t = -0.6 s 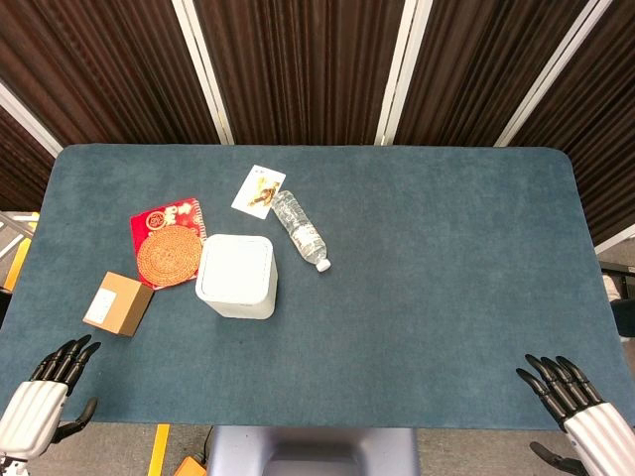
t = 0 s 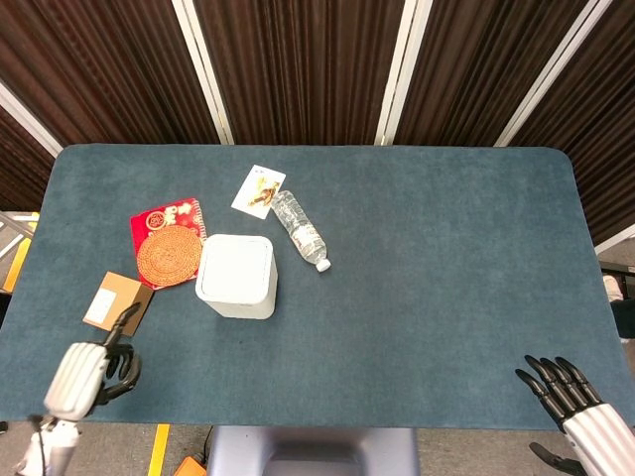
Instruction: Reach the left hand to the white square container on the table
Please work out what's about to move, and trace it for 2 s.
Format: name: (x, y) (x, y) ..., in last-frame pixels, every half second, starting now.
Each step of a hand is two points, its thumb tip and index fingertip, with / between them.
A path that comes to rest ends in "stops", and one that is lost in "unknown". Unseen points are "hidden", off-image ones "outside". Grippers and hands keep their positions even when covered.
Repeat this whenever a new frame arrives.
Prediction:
left hand: (138, 357)/(138, 304) (200, 338)/(210, 290) (223, 332)/(235, 284) (229, 332)/(241, 284) (195, 346)/(210, 295)
right hand: (531, 445)/(516, 371) (537, 444)/(526, 368) (541, 443)/(532, 367) stops

